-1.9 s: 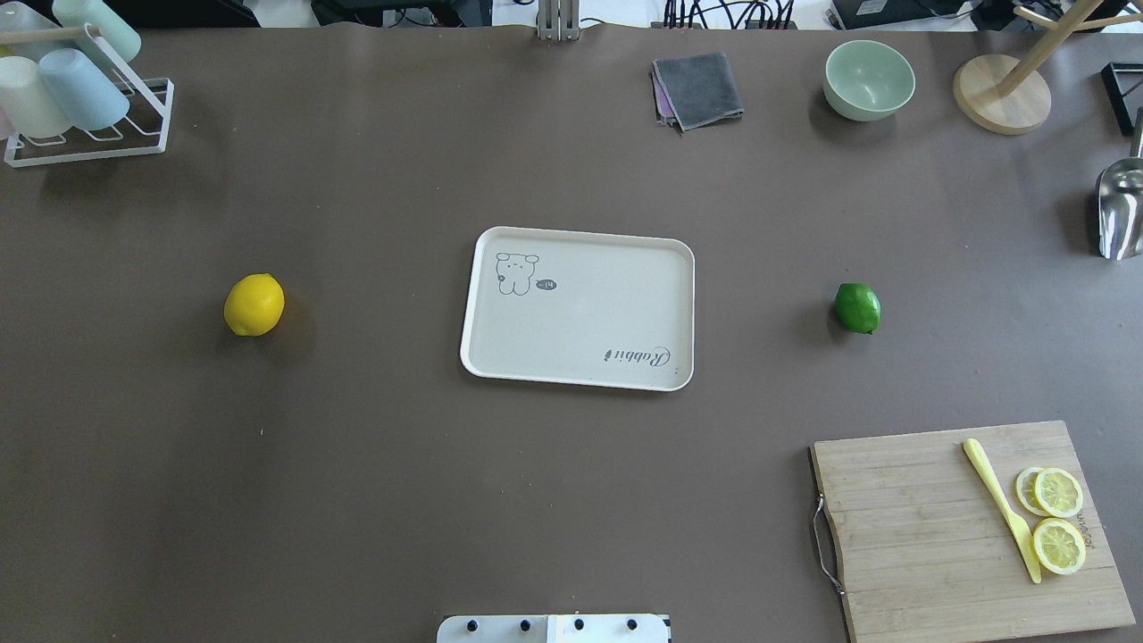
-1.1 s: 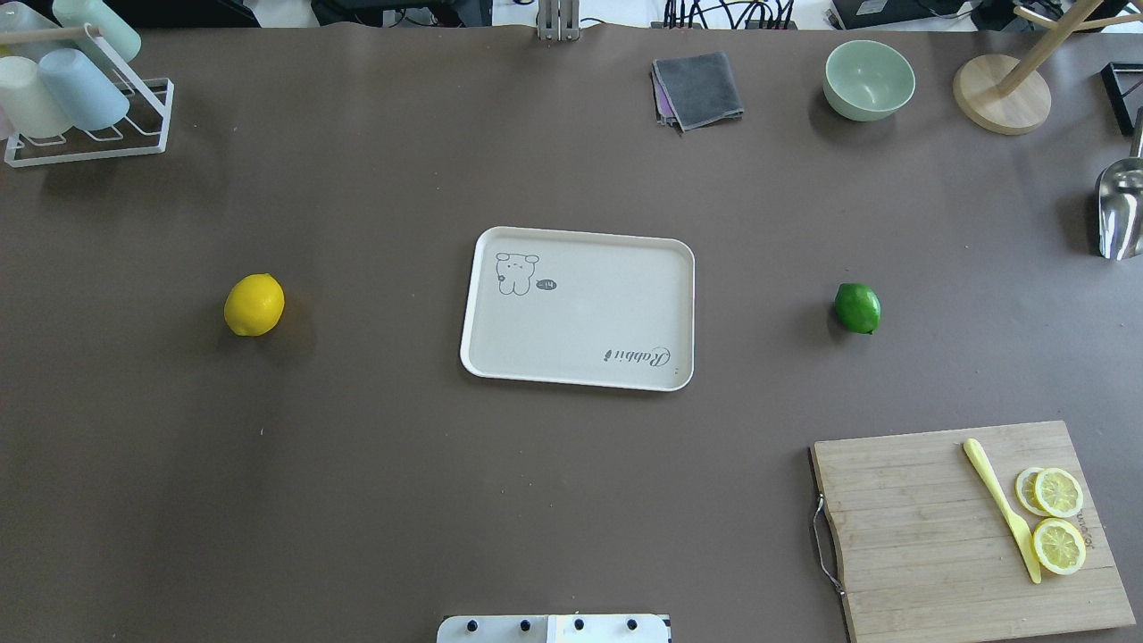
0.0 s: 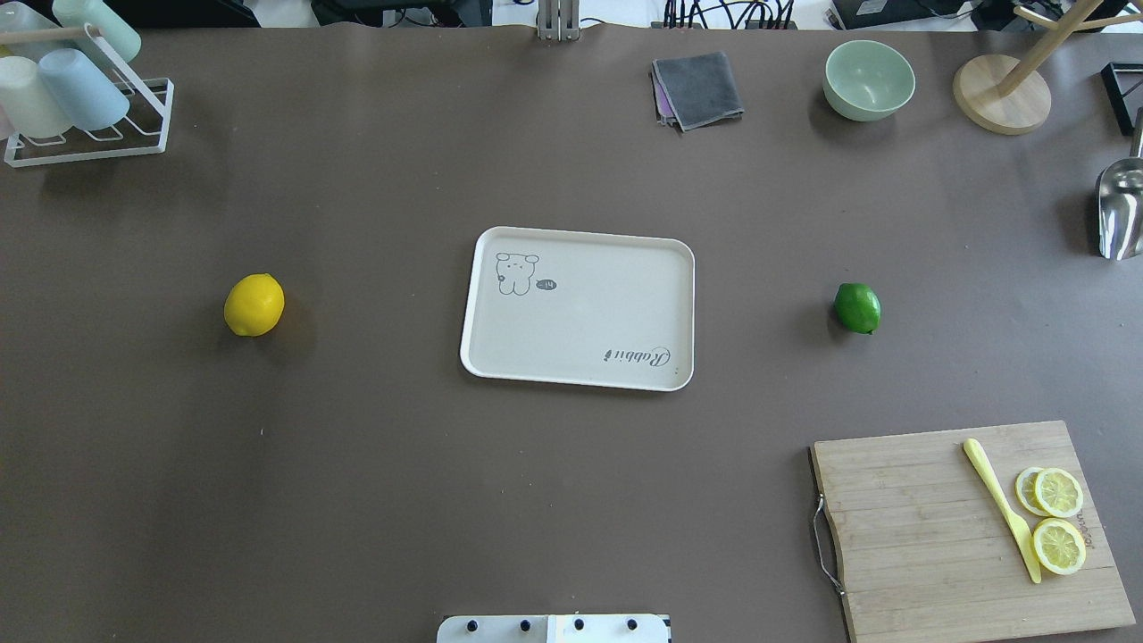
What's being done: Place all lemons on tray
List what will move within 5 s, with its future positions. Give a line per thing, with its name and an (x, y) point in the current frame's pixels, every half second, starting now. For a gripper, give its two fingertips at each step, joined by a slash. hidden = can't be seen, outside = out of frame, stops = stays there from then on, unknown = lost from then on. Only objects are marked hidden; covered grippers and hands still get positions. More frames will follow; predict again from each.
green lime: (857, 307) (857, 307) (857, 307) (857, 307) (857, 307) (857, 307) (857, 308) (856, 309) (851, 303) (834, 288) (801, 271)
robot's left gripper: outside outside outside outside outside outside outside outside outside/(29, 182) (97, 191)/(159, 191) (194, 225)/(253, 228)
robot's right gripper: outside outside outside outside (1036, 237)/(1097, 220) (898, 260)/(959, 243) (839, 294)/(896, 278) (829, 307)/(883, 291) (831, 306)/(864, 295) (815, 280)/(848, 272) (783, 254)/(817, 250)

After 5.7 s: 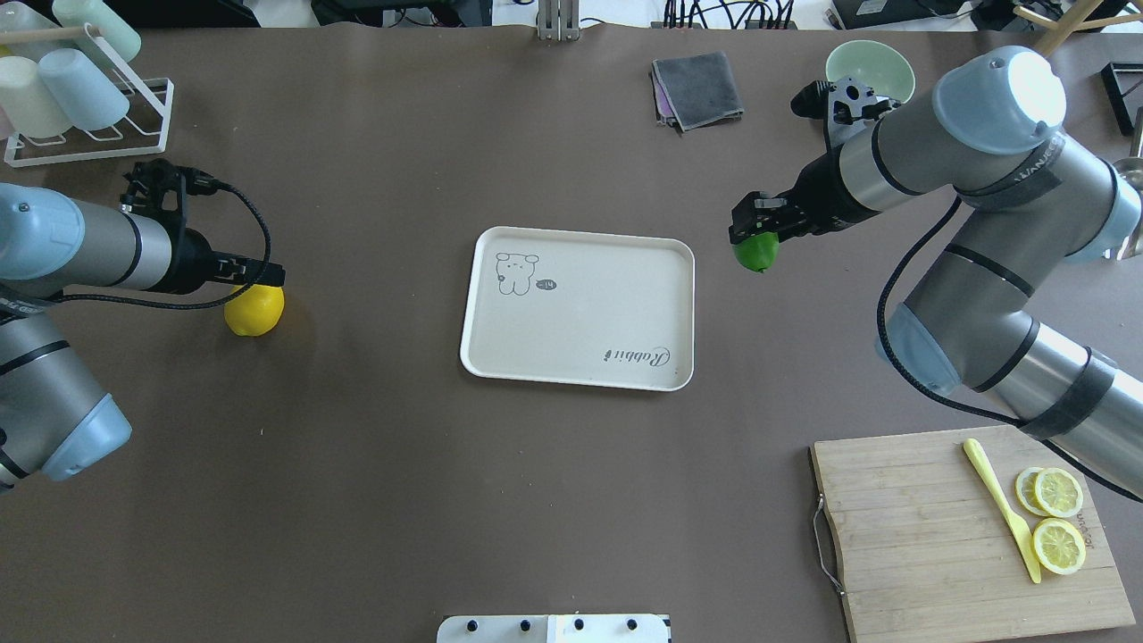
yellow lemon: (254, 305) (254, 305) (254, 305) (267, 304) (314, 286) (404, 266) (494, 296) (523, 310) (517, 311) (512, 313) (509, 316)
green lime: (755, 246) (737, 247) (726, 249) (703, 263) (674, 296) (654, 309) (629, 305) (616, 306) (638, 307) (648, 307) (650, 307)
robot's left gripper: (225, 268)/(284, 277) (222, 277)/(280, 286) (237, 297)/(295, 305) (251, 299)/(295, 305) (295, 278)/(340, 282) (385, 258)/(433, 255) (480, 294)/(529, 291) (505, 309)/(553, 306) (484, 267)/(550, 264) (323, 138)/(397, 143) (37, 72)/(115, 92)
robot's right gripper: (733, 236)/(769, 236) (706, 237)/(742, 238) (703, 237)/(740, 239) (677, 251)/(714, 253) (647, 294)/(684, 293) (638, 302)/(674, 300) (610, 280)/(671, 283) (631, 246)/(693, 253) (700, 200)/(764, 208) (875, 166)/(936, 164) (1037, 156)/(1100, 163)

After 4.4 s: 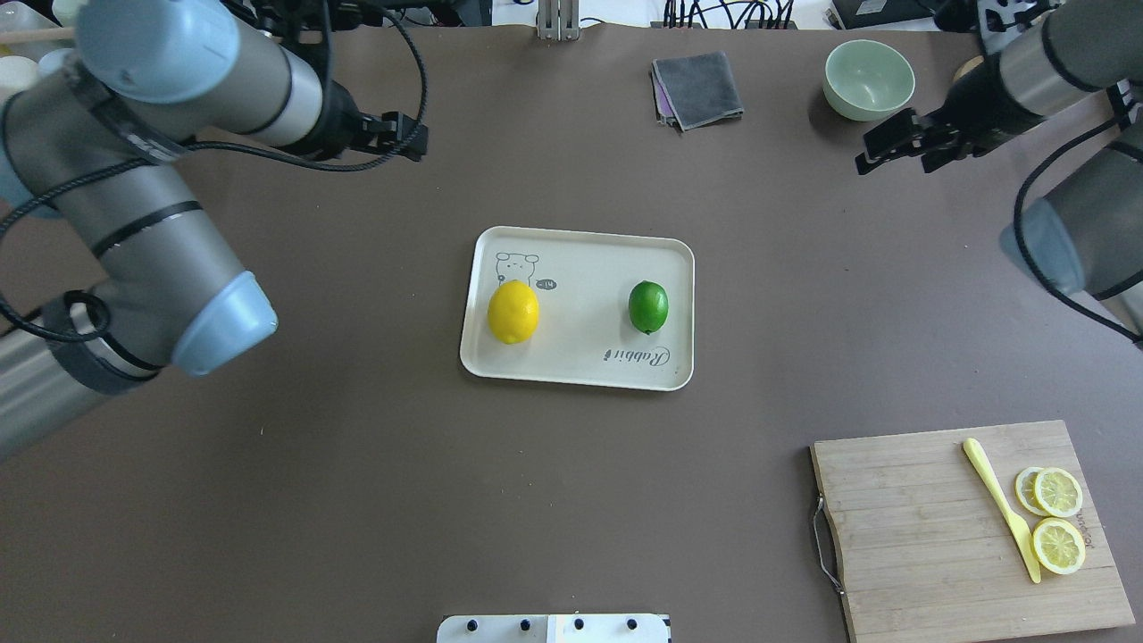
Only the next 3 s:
robot's left gripper: (348, 151)/(421, 153) (68, 73)/(146, 92) outside outside outside outside outside
robot's right gripper: (853, 170)/(915, 167) (1020, 154)/(1083, 160) outside outside outside outside outside

